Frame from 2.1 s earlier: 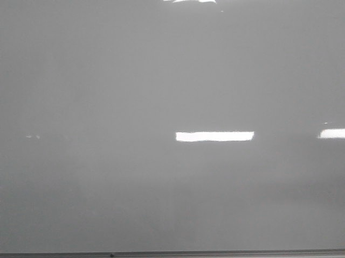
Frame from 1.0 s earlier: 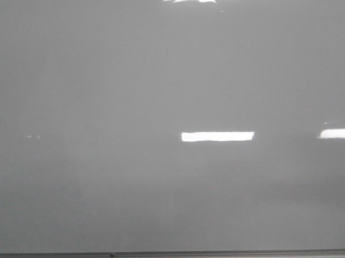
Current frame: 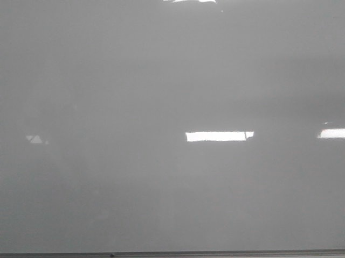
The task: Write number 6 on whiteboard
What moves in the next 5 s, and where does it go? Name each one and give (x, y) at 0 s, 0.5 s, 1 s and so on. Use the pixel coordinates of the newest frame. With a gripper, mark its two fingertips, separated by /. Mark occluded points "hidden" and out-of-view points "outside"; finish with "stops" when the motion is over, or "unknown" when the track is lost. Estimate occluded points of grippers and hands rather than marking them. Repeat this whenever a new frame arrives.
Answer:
white marker with black tip and taped lump: hidden hidden hidden hidden hidden hidden (26, 76) (111, 91) (147, 84) (154, 81) (259, 63)
left gripper: outside outside outside outside outside outside outside (88, 114)/(85, 88) (128, 107)/(123, 79) (136, 105)/(130, 76) (143, 105)/(138, 72)
right gripper: outside outside outside outside outside outside outside (297, 73)/(288, 37) (185, 95)/(157, 67) (186, 90)/(162, 64) outside

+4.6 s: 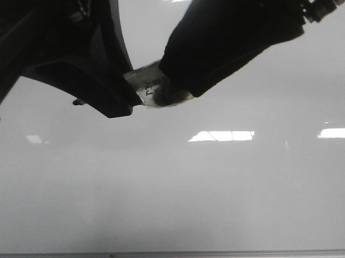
white marker with black tip and taped lump: (155, 81) (280, 60) (327, 32) (300, 8) (207, 18) (171, 48) (157, 99) (149, 88) (181, 83) (148, 71) (152, 70)
left gripper: (137, 105)/(131, 76) (144, 105)/(140, 71) outside outside outside outside outside outside outside (135, 102)/(131, 55) (146, 92)/(136, 64)
right gripper: (187, 90)/(163, 64) outside outside outside (218, 31)/(214, 14) (179, 59)/(173, 42) (166, 109)/(157, 91) (162, 98)/(152, 79) (207, 90)/(190, 69) (189, 81)/(163, 56) (190, 81)/(164, 56)

